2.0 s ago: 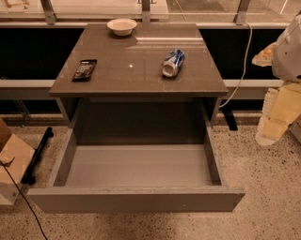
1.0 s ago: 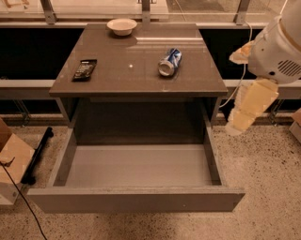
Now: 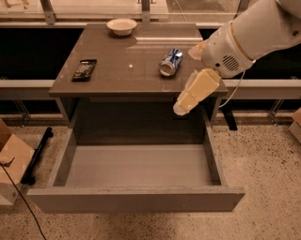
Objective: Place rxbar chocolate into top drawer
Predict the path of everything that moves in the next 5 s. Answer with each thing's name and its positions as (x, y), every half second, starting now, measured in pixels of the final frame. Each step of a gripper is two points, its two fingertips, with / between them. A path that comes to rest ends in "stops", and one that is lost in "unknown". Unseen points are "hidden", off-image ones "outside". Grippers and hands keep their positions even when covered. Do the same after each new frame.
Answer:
robot gripper: (178, 112)/(190, 53) (156, 101)/(171, 49) (135, 93)/(154, 48) (123, 91)/(142, 47) (111, 89)/(130, 46) (101, 86)/(120, 46) (92, 83)/(109, 45) (84, 83)/(99, 47) (78, 85)/(91, 51) (74, 87)/(87, 54) (72, 88)/(85, 57)

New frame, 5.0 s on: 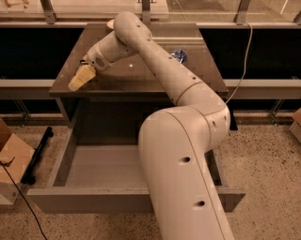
black rxbar chocolate bar: (85, 70) (85, 71) (85, 72) (86, 72) (88, 72) (94, 71) stops
robot gripper: (72, 88)/(85, 57) (73, 83)/(81, 61) (75, 77)/(79, 64) (76, 77)/(79, 64) (79, 77)/(82, 65) (88, 67)/(89, 60) (96, 58)/(96, 54) (94, 61)/(95, 54) (88, 68)/(95, 52) (80, 81)/(103, 43) (73, 83)/(101, 45)

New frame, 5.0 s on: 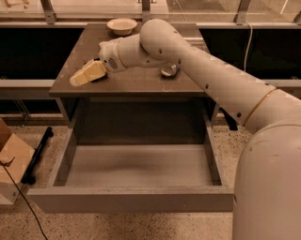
black rxbar chocolate bar: (96, 70) (96, 70) (96, 70) (96, 70) (95, 70) (91, 70) (84, 69) stops
robot gripper: (73, 83)/(101, 45) (75, 85)/(102, 52) (78, 88)/(103, 58) (80, 88)/(104, 64) (83, 84)/(102, 66) (85, 81)/(97, 68) (88, 77)/(89, 74) stops

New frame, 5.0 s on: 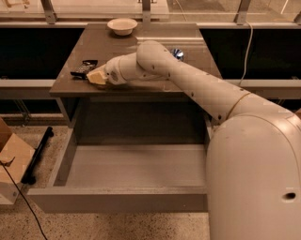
robot gripper: (88, 77)/(90, 74) (88, 77)/(90, 74) (88, 77)/(90, 74) (86, 80)/(93, 72) (80, 91)/(102, 65) (79, 87)/(101, 60) (72, 79)/(95, 50) (67, 79)/(89, 48) (70, 83)/(89, 54) (71, 82)/(87, 58) (71, 77)/(79, 62)

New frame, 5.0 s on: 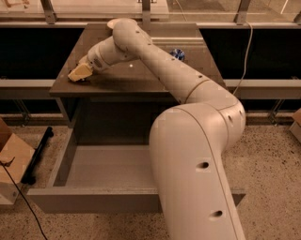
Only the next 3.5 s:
black rxbar chocolate bar: (82, 71) (88, 69) (94, 67) (107, 81) (125, 106) (131, 144) (132, 176) (136, 173)
robot gripper: (71, 77)/(79, 62) (78, 69)/(83, 60) (85, 63)/(88, 59) (97, 71)/(98, 66) (109, 92)/(110, 88) (118, 135)/(118, 131) (121, 174)/(122, 169) (126, 175)/(127, 169)

